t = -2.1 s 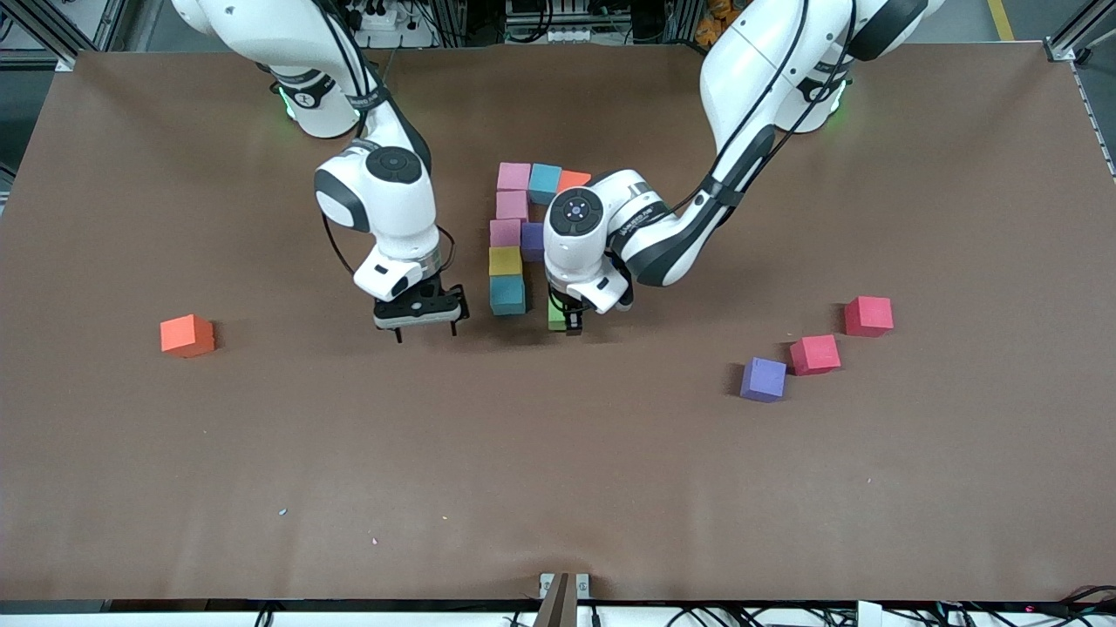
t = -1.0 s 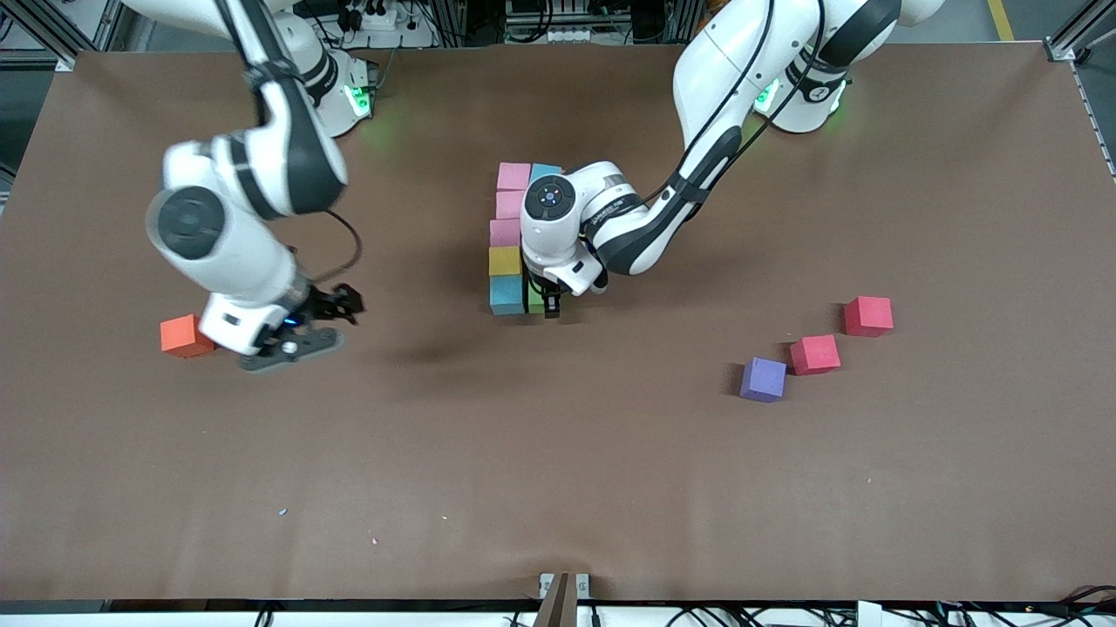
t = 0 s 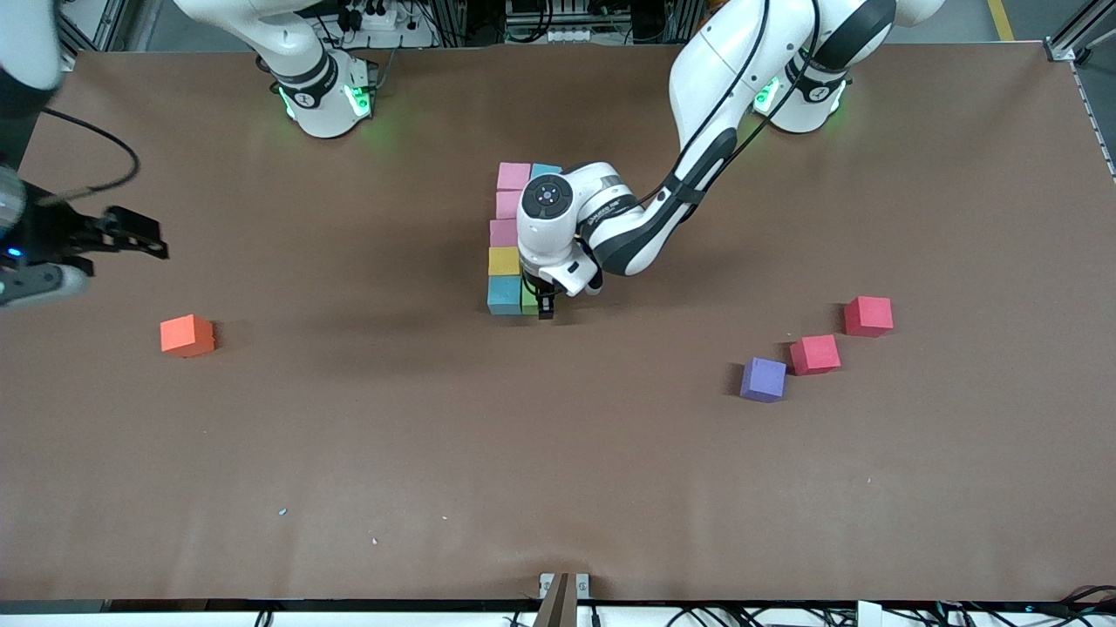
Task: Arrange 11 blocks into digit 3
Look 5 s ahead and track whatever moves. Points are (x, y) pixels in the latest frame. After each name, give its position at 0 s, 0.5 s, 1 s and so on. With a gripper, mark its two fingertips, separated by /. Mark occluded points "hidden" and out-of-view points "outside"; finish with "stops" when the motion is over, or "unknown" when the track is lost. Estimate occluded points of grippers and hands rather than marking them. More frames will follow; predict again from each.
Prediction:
purple block: (762, 380) (762, 380) (762, 380) (762, 380) (762, 380) (762, 380) (762, 380) (762, 380) (744, 375) (709, 365) (675, 355)
robot's left gripper: (544, 312)/(542, 286) (543, 322)/(539, 281) (543, 306)/(541, 263) (607, 350)/(604, 303) (712, 392)/(712, 344) (770, 392)/(774, 344) (780, 401)/(785, 356) (773, 403)/(778, 359) (766, 399)/(770, 365) (749, 398)/(752, 369) (675, 373)/(677, 344)
robot's right gripper: (99, 269)/(167, 252) (68, 258)/(137, 243) (45, 267)/(118, 254) (45, 264)/(118, 252) (51, 266)/(123, 253) (56, 266)/(127, 254) stops

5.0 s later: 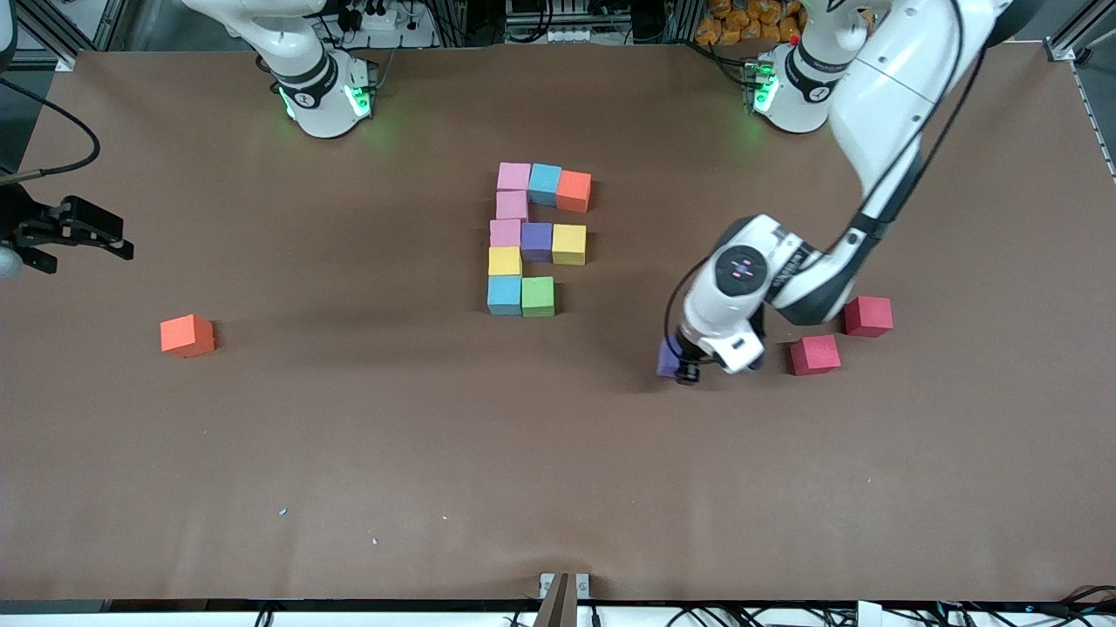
purple block: (678, 357) (642, 336) (605, 315) (575, 298) stops
robot's left gripper: (682, 376)/(684, 348) (635, 346)/(634, 318) (593, 318)/(592, 291) (579, 313)/(578, 287) (576, 310)/(575, 284) (575, 312)/(575, 286) (575, 315)/(574, 289) (577, 322)/(576, 282) (587, 315)/(586, 271) (643, 318)/(645, 268) (784, 334)/(789, 276)
robot's right gripper: (60, 266)/(130, 253) (61, 266)/(131, 254) (61, 266)/(131, 254) (63, 269)/(133, 256) (75, 274)/(147, 259) (72, 273)/(145, 257) (74, 246)/(150, 234) (95, 287)/(169, 275) (81, 297)/(157, 286) (66, 304)/(142, 295) (53, 297)/(129, 290)

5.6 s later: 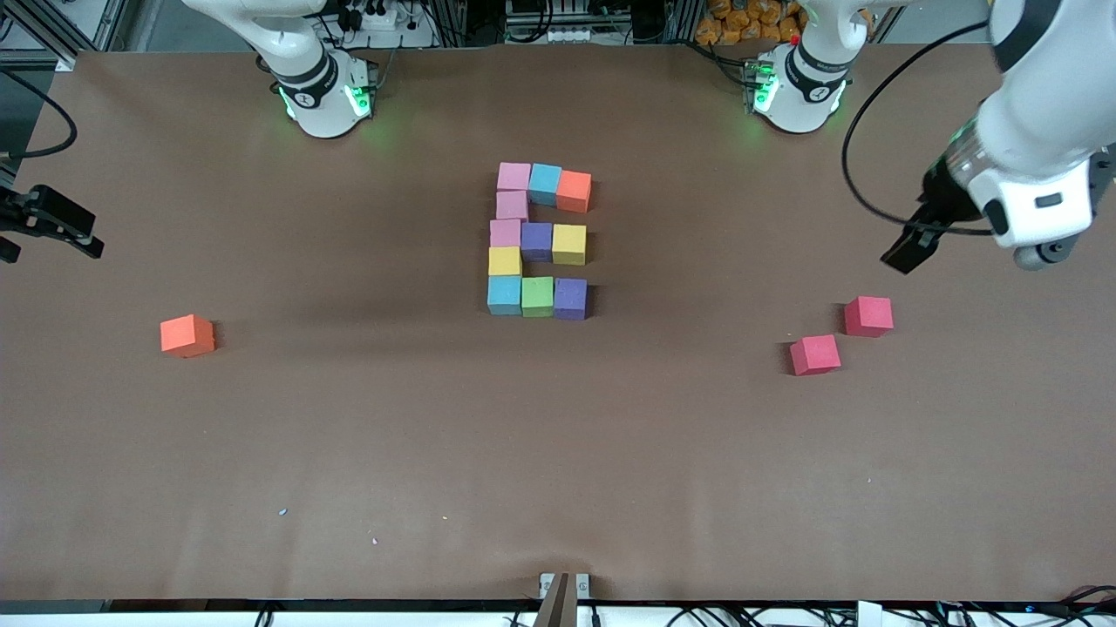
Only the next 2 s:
robot's left gripper: (889, 263)/(920, 207) (921, 236)/(985, 205) (913, 221)/(991, 216) (906, 233)/(981, 232) (906, 231)/(982, 232)

